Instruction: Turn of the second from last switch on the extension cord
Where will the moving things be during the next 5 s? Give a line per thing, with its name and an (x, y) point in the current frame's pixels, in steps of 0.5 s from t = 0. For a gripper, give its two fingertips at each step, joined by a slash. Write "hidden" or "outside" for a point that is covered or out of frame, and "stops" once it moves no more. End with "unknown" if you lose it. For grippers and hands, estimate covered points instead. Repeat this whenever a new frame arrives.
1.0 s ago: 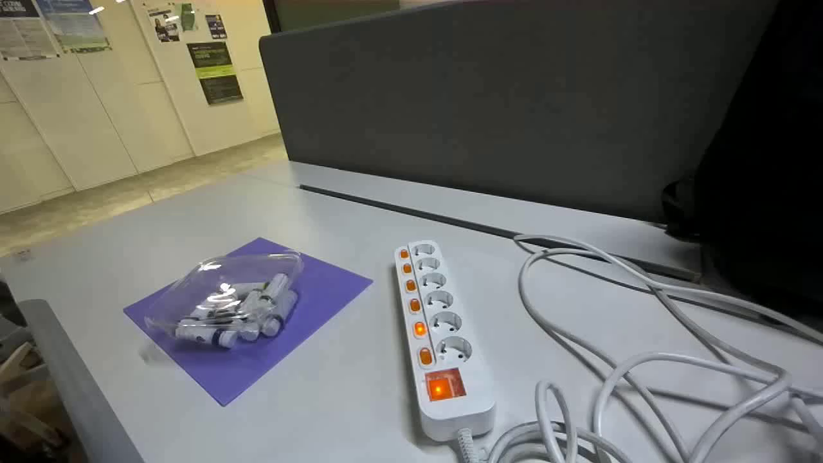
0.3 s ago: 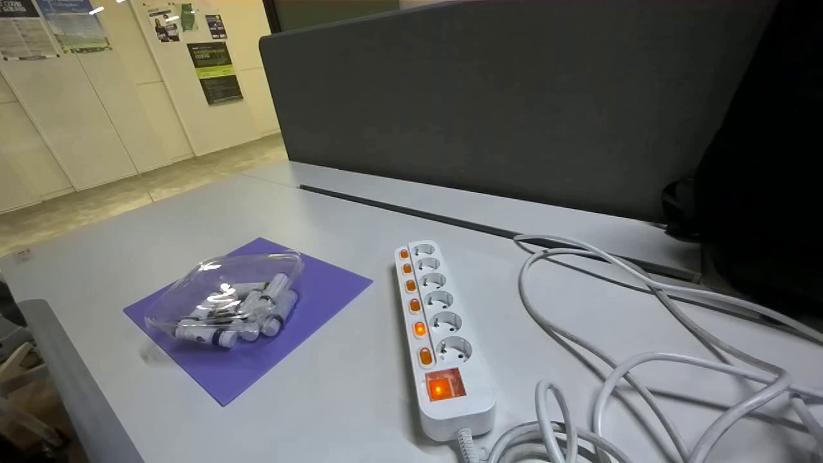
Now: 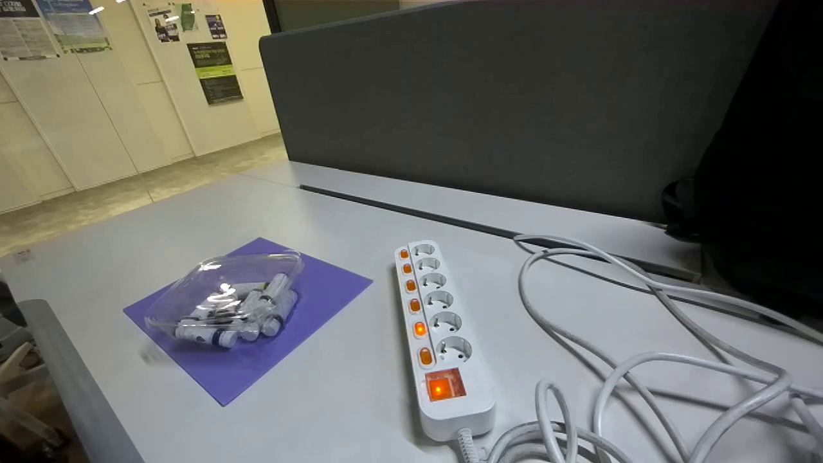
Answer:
black robot gripper: outside (41, 59)/(37, 56) (171, 129)/(167, 126) (243, 171)/(239, 168) (270, 187)/(267, 183) (321, 202)/(317, 198) (384, 246)/(380, 242) (407, 277)/(403, 273) (412, 294)/(408, 289) (413, 309)/(411, 304) (415, 323)/(413, 318)

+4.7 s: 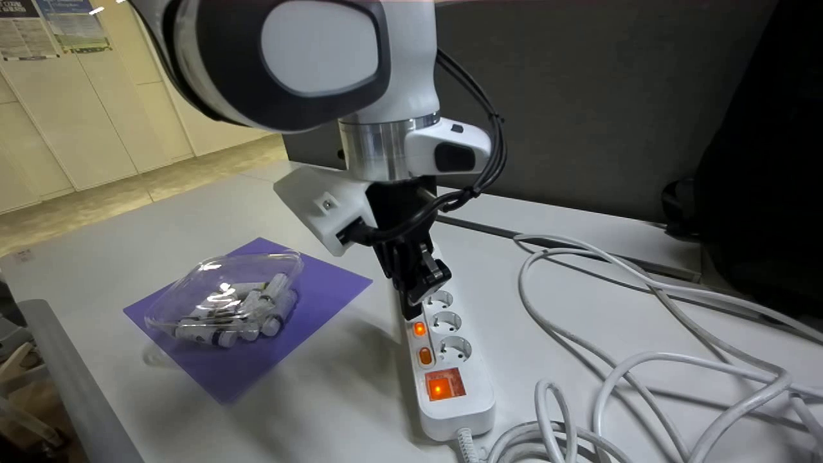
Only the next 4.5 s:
white power strip with orange switches: (440, 337) (440, 337) (440, 337) (440, 337) (440, 336) (441, 334) (442, 332) (436, 325) (419, 316) (409, 311)
black robot gripper: (414, 316)/(411, 311) (416, 328)/(414, 323) (417, 334)/(415, 329) (417, 331)/(414, 326) (417, 331)/(415, 325) (419, 331)/(417, 325) (420, 329)/(417, 324) (415, 323)/(412, 318) (398, 316)/(396, 311) (387, 313)/(386, 307)

